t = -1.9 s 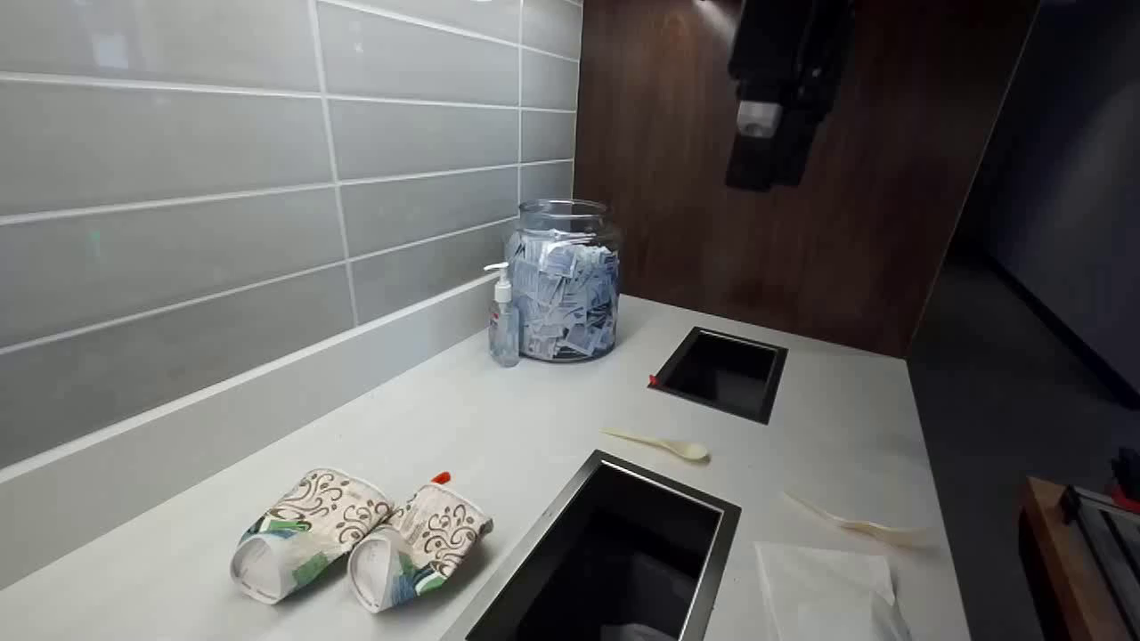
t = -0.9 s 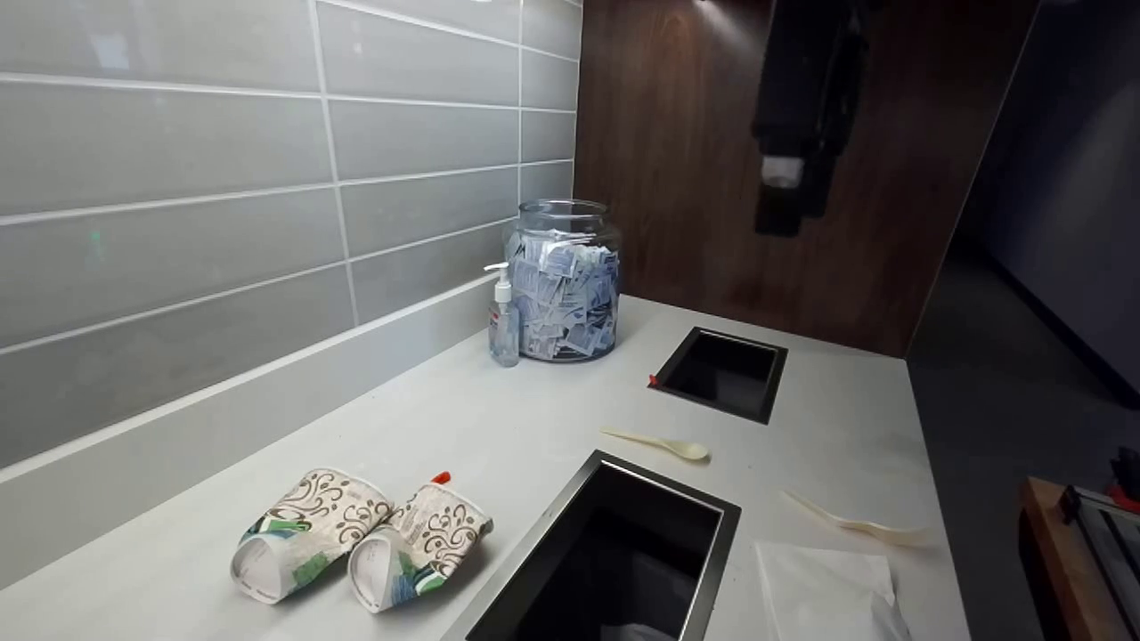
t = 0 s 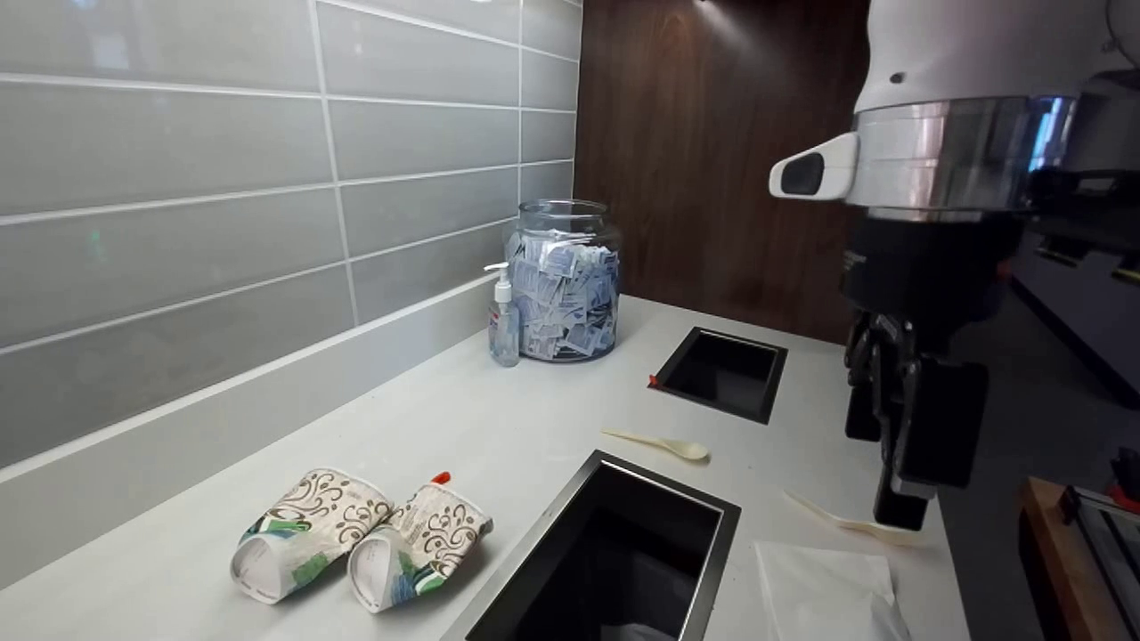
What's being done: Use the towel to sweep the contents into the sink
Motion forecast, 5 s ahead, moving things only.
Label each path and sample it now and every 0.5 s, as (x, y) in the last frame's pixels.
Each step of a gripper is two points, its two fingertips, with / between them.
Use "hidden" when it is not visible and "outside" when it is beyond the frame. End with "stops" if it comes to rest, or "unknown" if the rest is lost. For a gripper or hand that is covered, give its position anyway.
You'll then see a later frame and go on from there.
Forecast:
white paper towel: (832, 602) (832, 602) (832, 602) (832, 602) (832, 602) (832, 595) (832, 588) (830, 575) (825, 573) (821, 607) (824, 632)
small red scrap: hidden hidden hidden hidden hidden hidden (777, 614) (775, 598) (762, 586) (766, 619) (744, 620)
gripper: (862, 439)/(893, 517) (854, 432)/(883, 507) (920, 483)/(946, 572) (942, 532)/(980, 631) (909, 558)/outside (875, 568)/outside (869, 586)/outside (875, 620)/(878, 638) (866, 625)/(867, 626) outside outside

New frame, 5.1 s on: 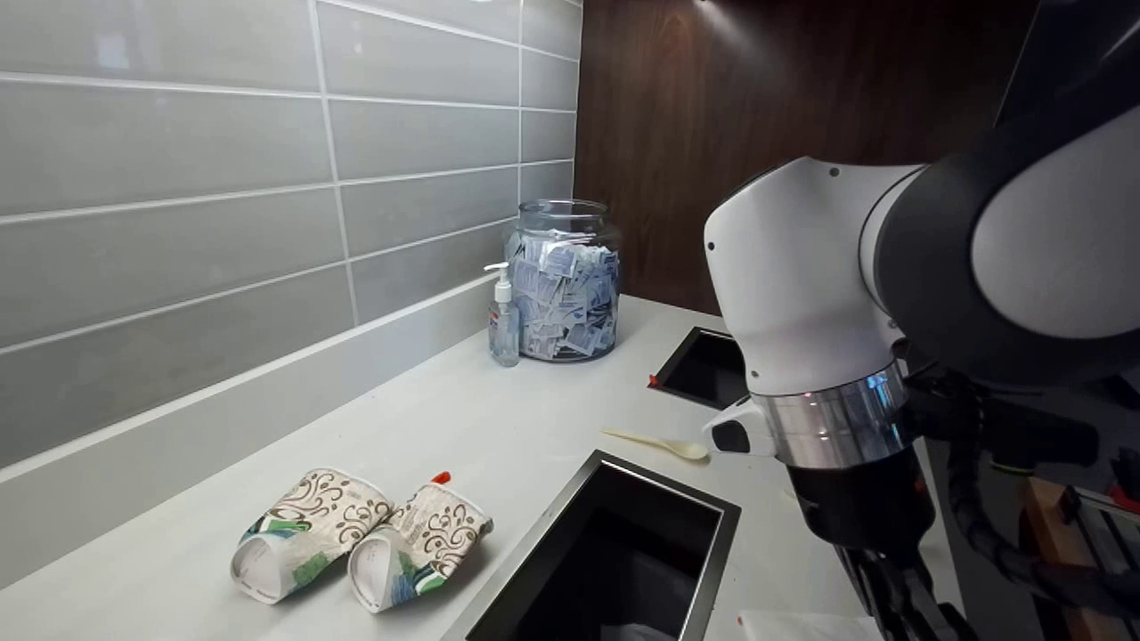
white paper towel: (825, 636) (799, 631) (773, 625) (745, 618) (711, 602) (687, 585) (699, 563) (712, 541) (746, 535) (800, 544) (853, 553)
small red scrap: (741, 620) (724, 624) (708, 629) (695, 632) hidden hidden hidden (716, 602) stops
gripper: outside outside outside outside outside outside (690, 592)/(690, 593) (722, 538)/(722, 539) (816, 518)/(816, 519) (893, 524)/(894, 524) (910, 538)/(910, 539)

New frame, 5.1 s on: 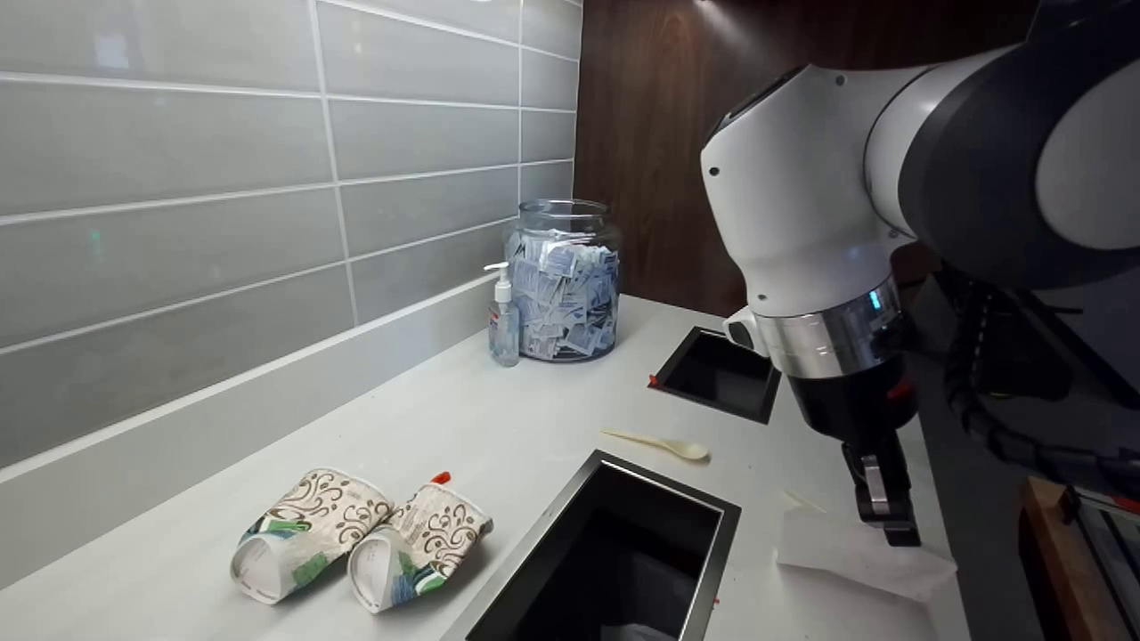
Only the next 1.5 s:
white paper towel: (860, 554) (839, 570) stops
gripper: (905, 538)/(905, 539) (896, 529)/(900, 559) (867, 484)/(868, 554) (873, 423)/(872, 489)

